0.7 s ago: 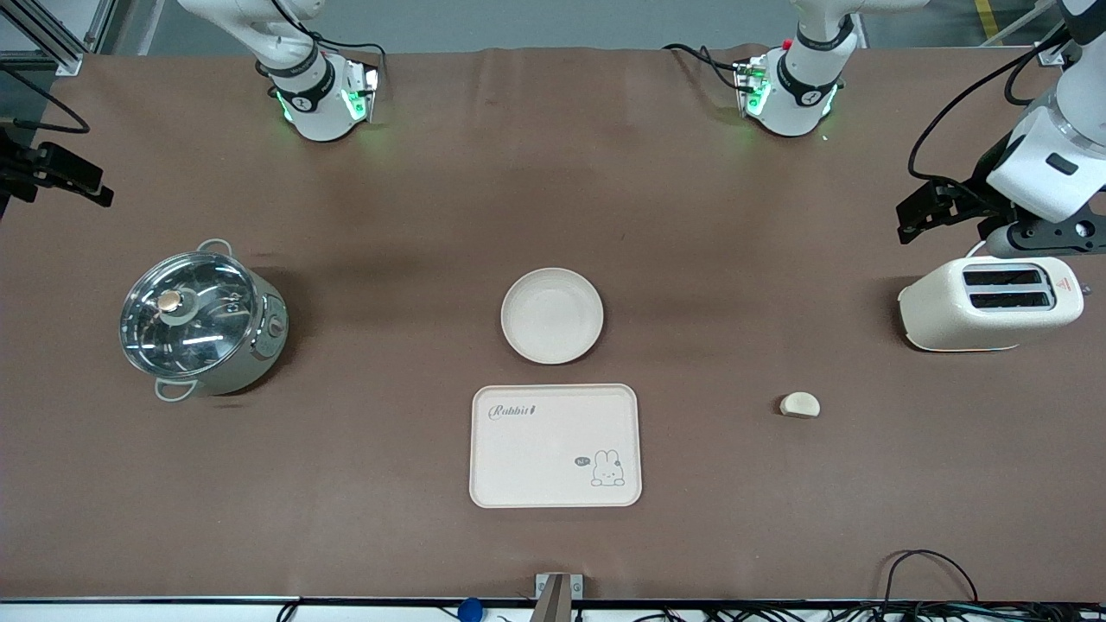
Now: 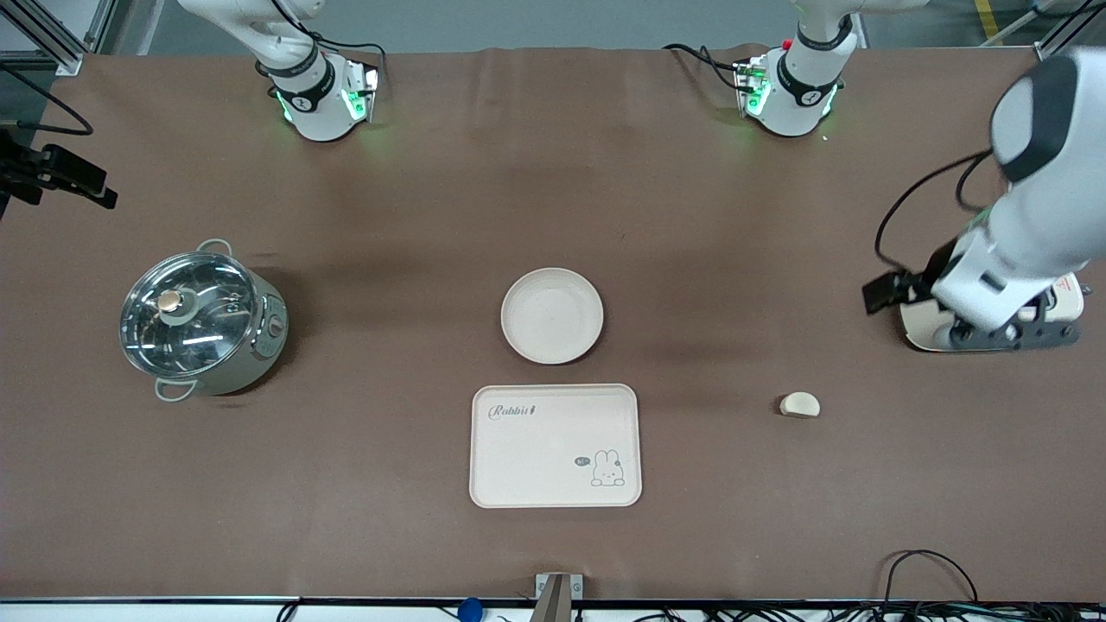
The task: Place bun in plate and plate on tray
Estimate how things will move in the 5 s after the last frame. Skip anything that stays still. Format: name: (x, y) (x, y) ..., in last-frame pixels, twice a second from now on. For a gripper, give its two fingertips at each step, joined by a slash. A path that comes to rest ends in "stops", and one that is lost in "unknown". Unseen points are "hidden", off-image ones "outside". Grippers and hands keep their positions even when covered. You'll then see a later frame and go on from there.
small white bun: (800, 404) (800, 404) (800, 405) (799, 406) (777, 401) (719, 387) hidden hidden (558, 302) stops
robot's left gripper: (871, 308)/(936, 305) (831, 382)/(884, 372) (811, 406)/(852, 384) (792, 417)/(826, 390) (786, 416)/(802, 403) (672, 376)/(684, 366) (578, 317)/(590, 308) (545, 317)/(571, 298) (566, 348)/(604, 320) (718, 362)/(766, 335) (880, 323)/(939, 303)
robot's right gripper: (44, 199)/(114, 203) (177, 282)/(235, 278) (336, 325)/(385, 328) (421, 324)/(462, 330) (462, 315)/(500, 321) (465, 313)/(503, 319) (465, 313)/(503, 319) (469, 311)/(507, 316) (480, 312)/(515, 311) (493, 312)/(508, 311) (503, 313)/(505, 312)

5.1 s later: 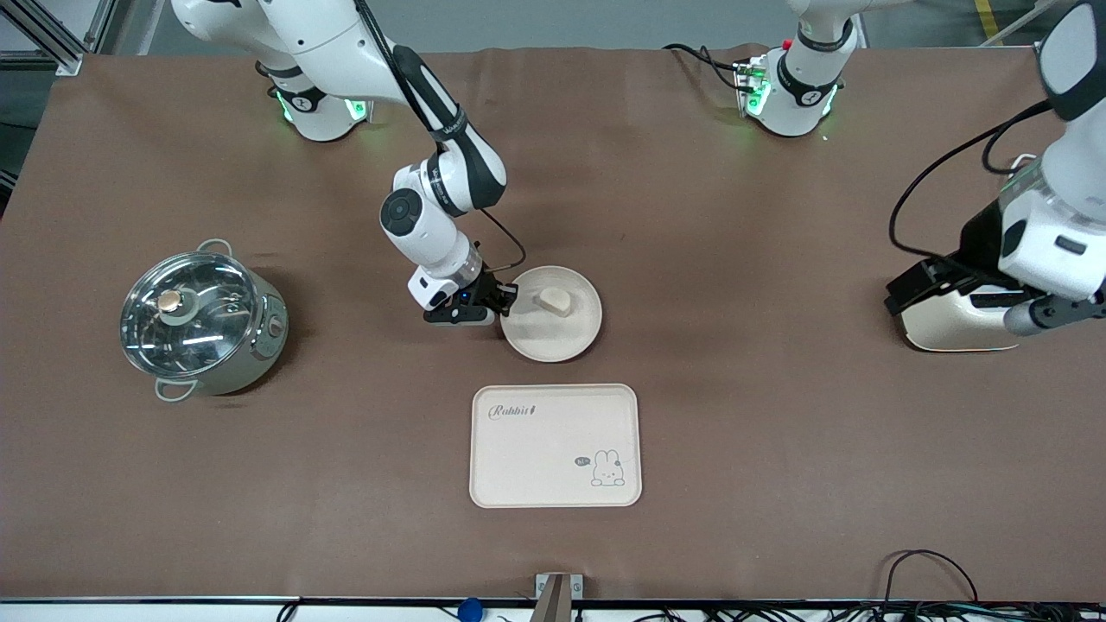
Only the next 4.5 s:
small white bun: (555, 301) (552, 351) (550, 400) (551, 440) stops
round cream plate: (551, 313) (547, 363) (543, 414) (542, 454) stops
robot's left gripper: (895, 306)/(957, 288) (968, 234)/(1045, 226) (987, 202)/(1068, 199) (989, 204)/(1068, 200) (997, 207)/(1077, 202) (1010, 207)/(1090, 202) (1004, 209)/(1083, 205) (1004, 212)/(1084, 209) (990, 210)/(1070, 211) (958, 208)/(1038, 212)
robot's right gripper: (503, 313)/(506, 313) (490, 330)/(492, 330) (480, 405)/(482, 405) (493, 442)/(495, 443) (481, 432)/(507, 441) (410, 412)/(449, 429) (277, 373)/(329, 389) (83, 275)/(144, 289) outside/(63, 221) outside/(49, 212)

